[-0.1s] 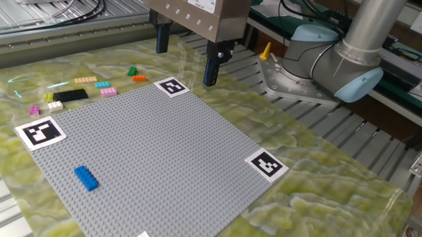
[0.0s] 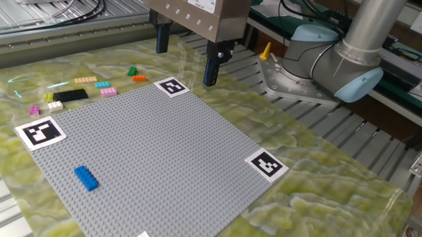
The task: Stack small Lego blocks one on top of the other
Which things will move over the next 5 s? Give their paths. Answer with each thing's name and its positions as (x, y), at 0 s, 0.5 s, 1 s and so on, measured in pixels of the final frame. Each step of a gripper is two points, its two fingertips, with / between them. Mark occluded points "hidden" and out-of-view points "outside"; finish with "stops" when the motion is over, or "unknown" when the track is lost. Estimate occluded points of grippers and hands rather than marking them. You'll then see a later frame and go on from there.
gripper: (187, 65)/(183, 64) (185, 65)/(182, 63) (184, 64)/(181, 62) (183, 63)/(180, 61) (181, 61)/(178, 59) (182, 58)/(179, 56) (183, 57)/(180, 55) (173, 55)/(170, 53) (162, 57)/(159, 55) (159, 58)/(156, 56) (170, 53)/(167, 51)

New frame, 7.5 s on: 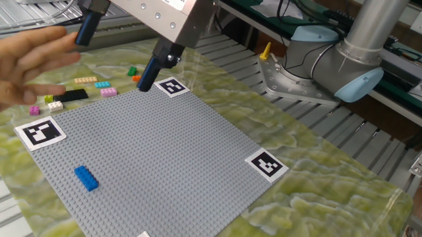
gripper: (108, 63)/(104, 61) (111, 68)/(107, 65) (115, 68)/(112, 65) (140, 72)/(136, 70) (163, 73)/(159, 71) (172, 70)/(168, 68) (180, 72)/(176, 70) (181, 71)/(177, 69) (181, 69)/(177, 67) stops

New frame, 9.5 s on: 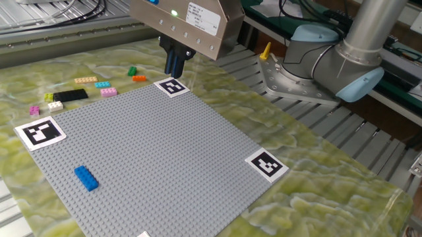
gripper: (174, 72)/(171, 70) (175, 73)/(172, 72) (175, 74)/(171, 72) (175, 73)/(171, 71) (175, 73)/(171, 71) (177, 66)/(173, 64) (186, 65)/(182, 63) (183, 58)/(180, 57) (162, 67)/(159, 66) (154, 66)/(151, 66) (161, 72)/(158, 72)

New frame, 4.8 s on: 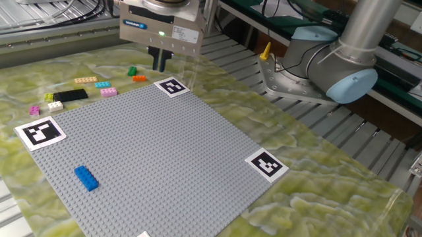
gripper: (159, 68)/(155, 67) (158, 73)/(154, 73) (144, 74)/(134, 73) (126, 81)/(115, 80) (114, 79)/(103, 78) (121, 84)/(100, 84) (122, 86)/(102, 87) (123, 87)/(96, 89) (123, 89)/(92, 91) (119, 92)/(98, 93) (118, 93)/(98, 94)

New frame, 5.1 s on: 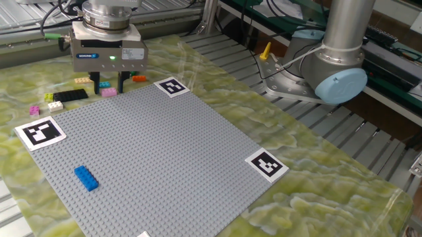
light pink Lego brick: (109, 92) (109, 92) (109, 92) (109, 91) (109, 86) (109, 82) (110, 80) (111, 81) (108, 82) (103, 82) (97, 82)
gripper: (118, 93)/(98, 94) (118, 93)/(98, 94) (113, 93)/(103, 94) (111, 94)/(104, 94) (109, 93)/(106, 93) (110, 84)/(107, 83) (111, 81)/(108, 81) (114, 83)/(111, 81) (111, 79)/(108, 77) (109, 80)/(106, 79) (100, 82)/(97, 80)

